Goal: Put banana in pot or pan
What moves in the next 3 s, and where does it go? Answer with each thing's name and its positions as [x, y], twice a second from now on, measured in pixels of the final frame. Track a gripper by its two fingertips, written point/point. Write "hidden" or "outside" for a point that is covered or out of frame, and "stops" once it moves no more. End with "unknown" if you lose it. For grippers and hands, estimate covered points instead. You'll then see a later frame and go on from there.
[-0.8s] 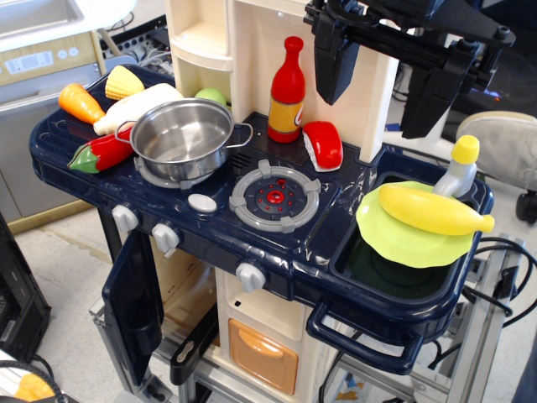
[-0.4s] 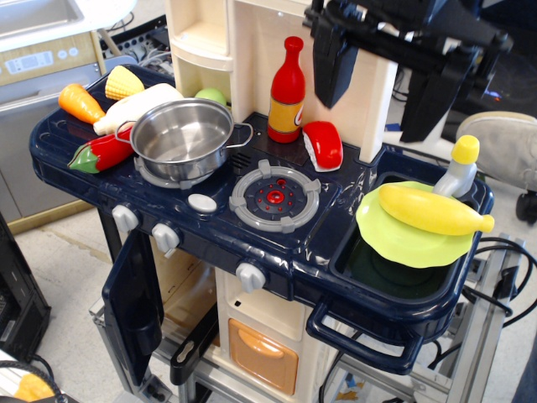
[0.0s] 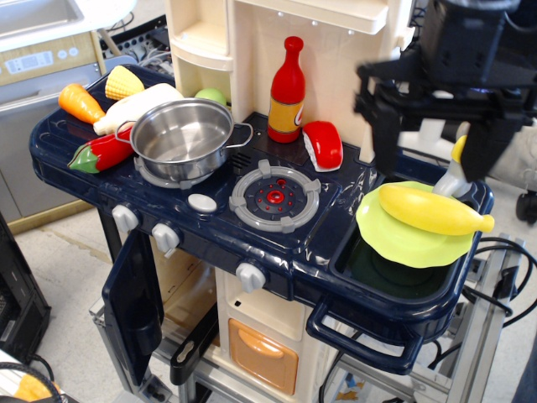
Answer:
yellow toy banana: [434, 211] [434, 211] [434, 211] [429, 208] [408, 196] [386, 184] [373, 176]
black robot gripper: [385, 175]/[472, 181] [416, 192]/[485, 174] [418, 206]/[475, 185] [403, 210]/[454, 190] [376, 197]/[424, 180] [350, 185]/[394, 170] [335, 177]/[376, 164]

